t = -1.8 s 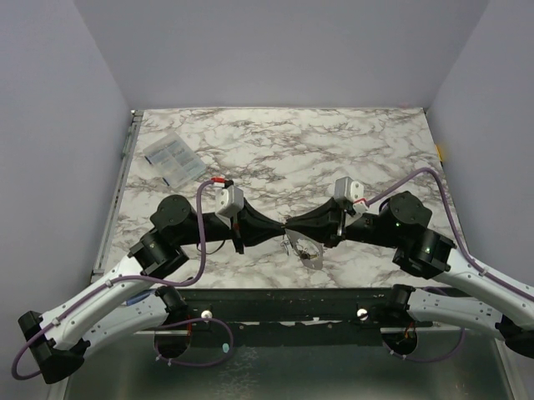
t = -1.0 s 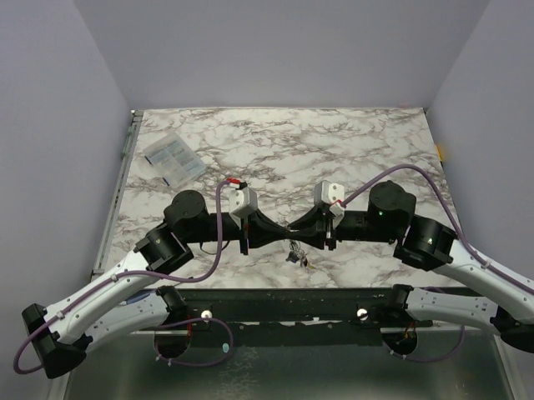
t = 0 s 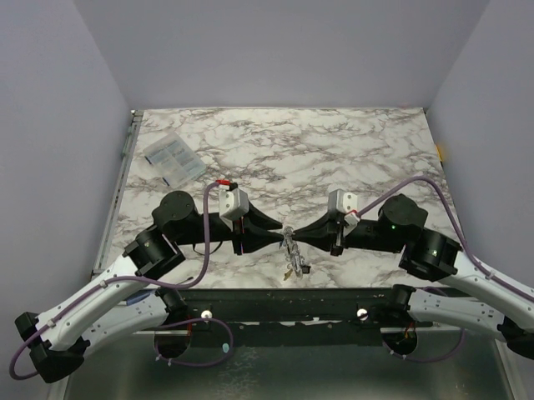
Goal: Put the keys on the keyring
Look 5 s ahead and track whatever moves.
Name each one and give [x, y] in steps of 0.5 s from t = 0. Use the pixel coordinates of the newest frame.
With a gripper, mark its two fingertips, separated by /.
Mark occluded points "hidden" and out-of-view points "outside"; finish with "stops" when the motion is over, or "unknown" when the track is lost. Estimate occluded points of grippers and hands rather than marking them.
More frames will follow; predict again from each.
keyring with keys and tags: [293, 251] [291, 249] [290, 246] [291, 243] [292, 237] [294, 234] stops
robot's left gripper: [283, 227]/[284, 237] [285, 223]/[286, 230] [288, 224]/[288, 228] [272, 200]/[278, 212] [280, 204]/[285, 211] [287, 209]/[289, 213] [288, 211]/[291, 214] [282, 208]/[287, 214] [285, 211]/[289, 215] [288, 213]/[288, 213] [290, 211]/[290, 211]
robot's right gripper: [292, 234]/[292, 234] [291, 232]/[291, 232] [291, 229]/[291, 228] [294, 228]/[294, 228] [295, 220]/[295, 220] [297, 216]/[297, 216] [296, 215]/[296, 214] [295, 215]/[295, 214] [293, 215]/[293, 215] [295, 212]/[296, 211] [290, 204]/[291, 203]

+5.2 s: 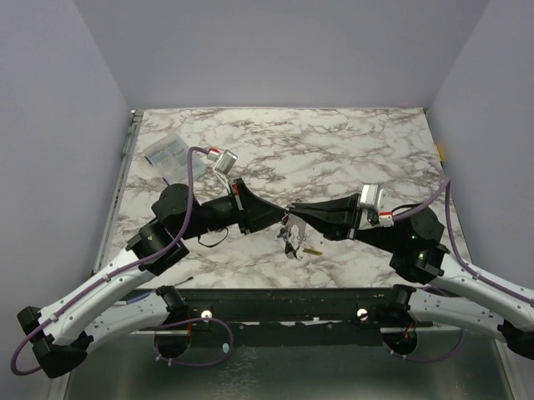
keyring with keys and tags: [294, 233] [297, 241] [302, 248] [292, 250] [278, 251] [274, 252] [282, 250] [285, 248] [285, 249] [286, 244] [289, 245]
robot's left gripper: [290, 213]/[290, 213] [263, 208]/[266, 217] [270, 205]/[273, 231] [282, 215]/[283, 230] [277, 220]/[278, 235] [279, 224]/[279, 232] [280, 230]/[280, 230] [282, 226]/[282, 226] [283, 224]/[283, 224] [284, 227]/[284, 227] [285, 229]/[285, 229]
robot's right gripper: [291, 205]/[291, 205] [303, 214]/[303, 214] [308, 226]/[308, 225] [288, 228]/[288, 227] [282, 228]/[282, 227] [280, 229]/[280, 229] [279, 227]/[279, 226] [281, 228]/[281, 224] [289, 232]/[289, 208] [291, 225]/[295, 195] [293, 232]/[295, 209]

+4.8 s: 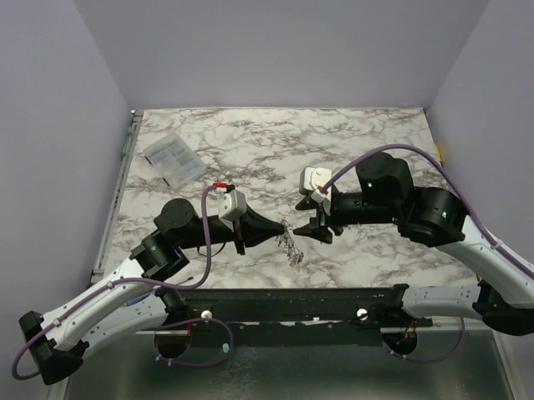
robot's left gripper: [284, 228]/[284, 228] [286, 229]/[286, 229] [286, 229]/[286, 229] [286, 229]/[286, 229] [285, 228]/[286, 230] [267, 202]/[276, 223] [262, 196]/[272, 213] [274, 202]/[280, 217] [289, 215]/[292, 229] [294, 220]/[295, 228] [293, 224]/[294, 229]
robot's right gripper: [293, 232]/[295, 209] [290, 230]/[291, 212] [288, 228]/[289, 213] [288, 225]/[288, 223] [288, 228]/[289, 228] [297, 226]/[297, 225] [295, 220]/[296, 219] [299, 222]/[299, 221] stops

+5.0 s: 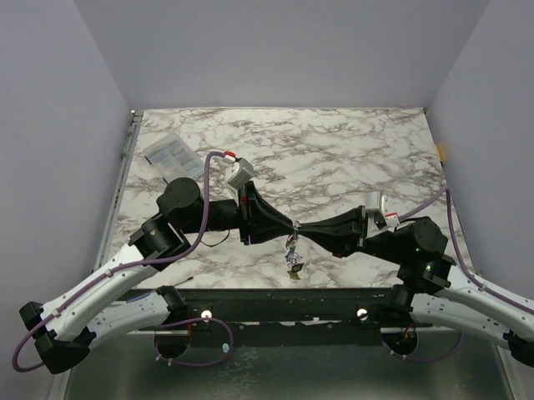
keyring with keys and tags: [293, 249] [289, 245] [293, 246] [297, 247] [290, 243] [292, 243] [291, 243] [287, 242] [296, 241] [305, 239] [302, 233]
robot's left gripper: [293, 224]/[294, 229] [292, 223]/[292, 223] [288, 222]/[288, 222] [283, 216]/[289, 227] [280, 212]/[286, 223] [286, 217]/[287, 219] [289, 218]/[289, 218] [284, 215]/[287, 223] [287, 219]/[290, 227] [290, 224]/[290, 224] [291, 226]/[291, 226]
robot's right gripper: [299, 226]/[299, 225] [298, 226]/[298, 225] [299, 226]/[299, 225] [300, 225]/[300, 224] [298, 222]/[298, 221] [296, 219]/[296, 218] [296, 217]/[296, 217] [296, 216]/[296, 216] [297, 216]/[297, 216] [296, 215]/[296, 214] [287, 216]/[287, 215]

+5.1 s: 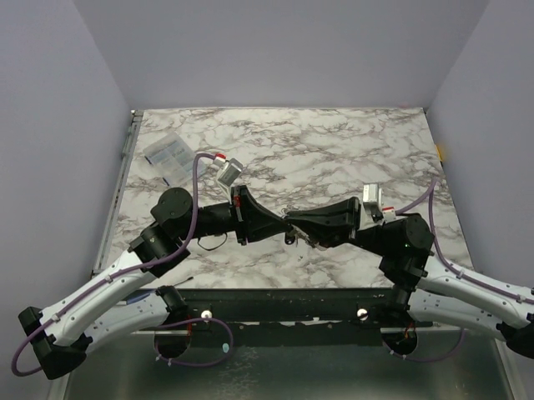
keyring with keys and tags: [302, 232] [285, 247] [285, 241] [293, 244] [285, 247] [288, 246] [280, 249] [283, 242] [287, 243] [281, 245] [278, 246]
robot's left gripper: [291, 226]/[291, 226] [282, 224]/[283, 234] [274, 216]/[276, 226] [277, 216]/[279, 226] [281, 215]/[282, 222] [281, 213]/[283, 224] [281, 214]/[283, 224] [282, 215]/[283, 222] [281, 221]/[281, 221] [281, 226]/[281, 226] [282, 227]/[282, 227]
robot's right gripper: [287, 215]/[287, 215] [296, 218]/[296, 218] [294, 220]/[294, 220] [290, 220]/[291, 219] [286, 220]/[286, 219] [286, 218]/[286, 218] [286, 217]/[286, 216] [284, 217]/[284, 216] [284, 217]/[284, 216] [296, 219]/[297, 207] [289, 225]/[293, 202]

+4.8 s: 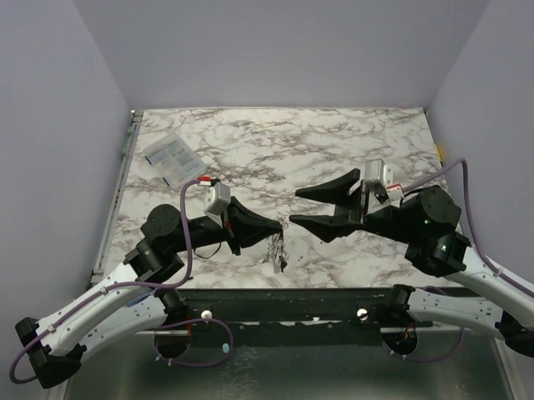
keyring with keys and tags: [278, 246] [278, 245] [282, 248] [283, 251] [279, 250] [280, 250] [286, 254] [285, 258] [283, 258] stops
robot's left gripper: [281, 226]/[281, 226] [283, 230]/[283, 230] [285, 230]/[285, 230] [285, 231]/[285, 231] [281, 228]/[283, 234] [267, 215]/[272, 231] [272, 221]/[275, 241] [276, 223]/[277, 243] [280, 228]/[280, 247] [281, 234]/[281, 242] [277, 234]/[277, 242]
robot's right gripper: [290, 216]/[295, 191] [295, 240]/[296, 220] [286, 239]/[287, 223] [286, 234]/[286, 228] [285, 232]/[285, 231] [292, 231]/[292, 231] [291, 234]/[291, 234] [285, 233]/[285, 232] [281, 233]/[281, 232] [281, 234]/[281, 234] [284, 238]/[284, 237]

